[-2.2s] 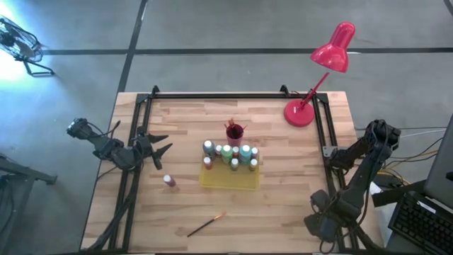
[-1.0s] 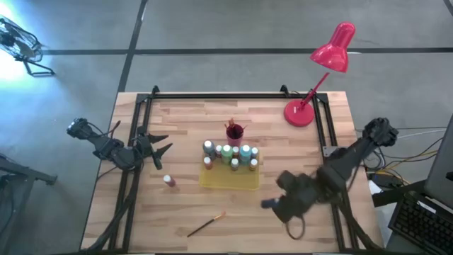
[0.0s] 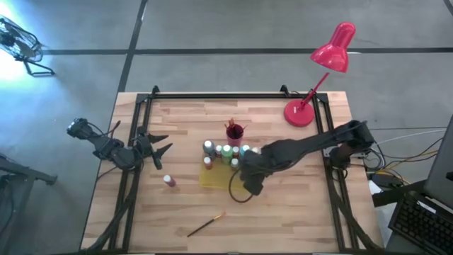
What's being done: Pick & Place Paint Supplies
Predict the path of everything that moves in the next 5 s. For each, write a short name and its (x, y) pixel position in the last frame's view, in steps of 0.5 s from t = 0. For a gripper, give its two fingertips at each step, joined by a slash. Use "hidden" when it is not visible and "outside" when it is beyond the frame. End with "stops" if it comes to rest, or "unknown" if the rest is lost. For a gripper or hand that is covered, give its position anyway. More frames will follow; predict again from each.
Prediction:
robot's right gripper: (253, 176)/(255, 172) (253, 181)/(255, 176) (254, 182)/(256, 178) (255, 182)/(257, 178) (256, 184)/(258, 179) (256, 187)/(259, 179) (262, 182)/(265, 175) (273, 162)/(274, 160) (288, 142)/(288, 141) (311, 132)/(311, 132) (325, 124)/(325, 124)

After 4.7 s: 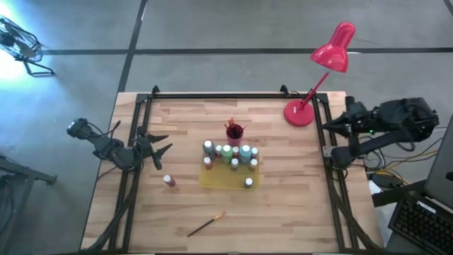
robot's left gripper: (169, 136)/(172, 144) (169, 136)/(173, 143) (169, 135)/(173, 142) (169, 136)/(173, 143) (175, 138)/(178, 147) (189, 162)/(190, 172) (205, 188)/(207, 198) (220, 201)/(222, 211) (222, 206)/(224, 215) (220, 206)/(221, 215) (225, 210)/(226, 220)
robot's right gripper: (319, 128)/(319, 128) (325, 119)/(325, 119) (320, 127)/(320, 127) (315, 132)/(315, 132) stops

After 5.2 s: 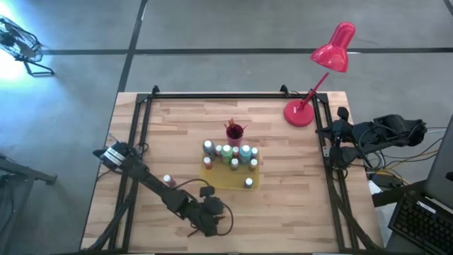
black-handled paintbrush: (207, 224) (207, 224) hidden hidden hidden hidden hidden (239, 122) (239, 123) hidden hidden
robot's left gripper: (225, 210)/(226, 219) (226, 212)/(227, 219) (226, 216)/(226, 217) (223, 215)/(223, 215) (222, 194)/(222, 195) (225, 151)/(225, 151) (225, 121)/(225, 121) (244, 113)/(244, 113) (247, 113)/(246, 113) (245, 116)/(245, 116) (246, 117)/(246, 117)

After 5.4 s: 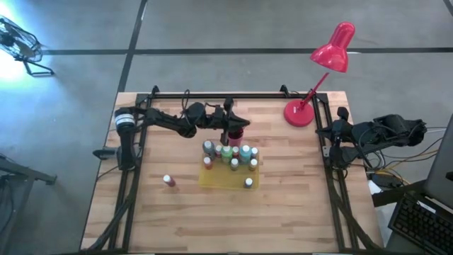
robot's left gripper: (249, 121)/(249, 121) (250, 123)/(250, 123) (252, 125)/(252, 125) (252, 124)/(252, 124) (251, 122)/(252, 124) (241, 119)/(242, 122) (189, 136)/(190, 139) (172, 156)/(174, 168) (160, 164)/(164, 178) (161, 171)/(164, 184) (168, 174)/(170, 186)

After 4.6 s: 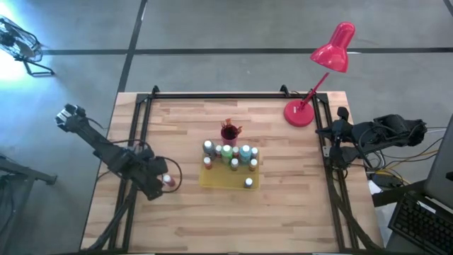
maroon paint bottle: (170, 181) (170, 181) (170, 181) (175, 179) (181, 178) (201, 173) (207, 177) stops
robot's left gripper: (162, 172)/(165, 185) (169, 173)/(171, 186) (169, 173)/(171, 185) (170, 176)/(170, 181) (178, 172)/(177, 178) (201, 166)/(200, 173) (209, 170)/(208, 177) (210, 174)/(209, 180) (210, 174)/(209, 180) (211, 173)/(209, 181) (212, 165)/(210, 176)

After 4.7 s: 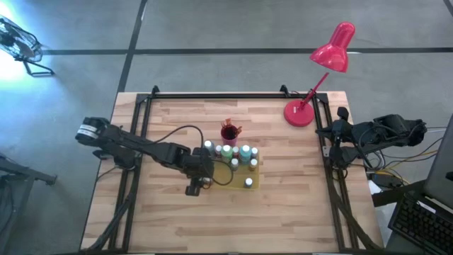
robot's left gripper: (211, 173)/(208, 183) (212, 159)/(210, 171) (191, 117)/(195, 129) (187, 96)/(193, 107) (221, 132)/(220, 147) (191, 131)/(191, 145) (171, 131)/(173, 143) (175, 140)/(176, 151) (179, 145)/(180, 156) stops
robot's right gripper: (315, 132)/(315, 132) (315, 132)/(315, 132) (315, 132)/(315, 132) (315, 132)/(315, 132) (315, 132)/(315, 132) (315, 132)/(315, 132) (315, 132)/(315, 132) (315, 132)/(315, 132) (315, 132)/(315, 132) (313, 128)/(313, 128) (297, 132)/(297, 132)

